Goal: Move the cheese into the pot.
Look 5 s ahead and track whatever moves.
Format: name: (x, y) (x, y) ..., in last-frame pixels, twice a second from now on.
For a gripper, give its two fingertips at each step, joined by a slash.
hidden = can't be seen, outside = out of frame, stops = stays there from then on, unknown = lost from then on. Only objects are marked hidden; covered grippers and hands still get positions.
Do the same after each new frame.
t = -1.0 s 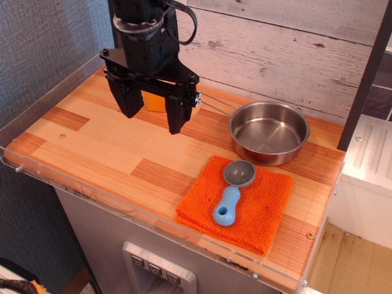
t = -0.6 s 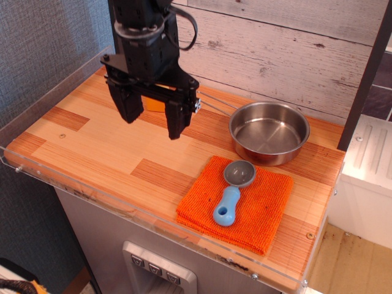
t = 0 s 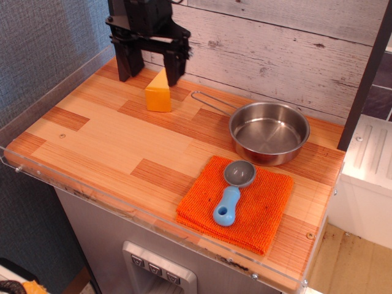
yellow cheese wedge: (159, 93) (158, 92) (156, 89) (158, 91) (157, 91) (188, 90) (220, 90) (252, 115) (262, 134) (263, 137) (263, 137)
black robot gripper: (129, 75)/(173, 85) (126, 79)/(166, 88) (134, 92)/(171, 98) (137, 98)/(173, 102) (140, 104)/(171, 108) (169, 103)/(204, 109) (198, 101)/(237, 110) (228, 123)/(270, 135) (239, 130)/(284, 140) (212, 108)/(259, 118) (139, 98)/(187, 106)

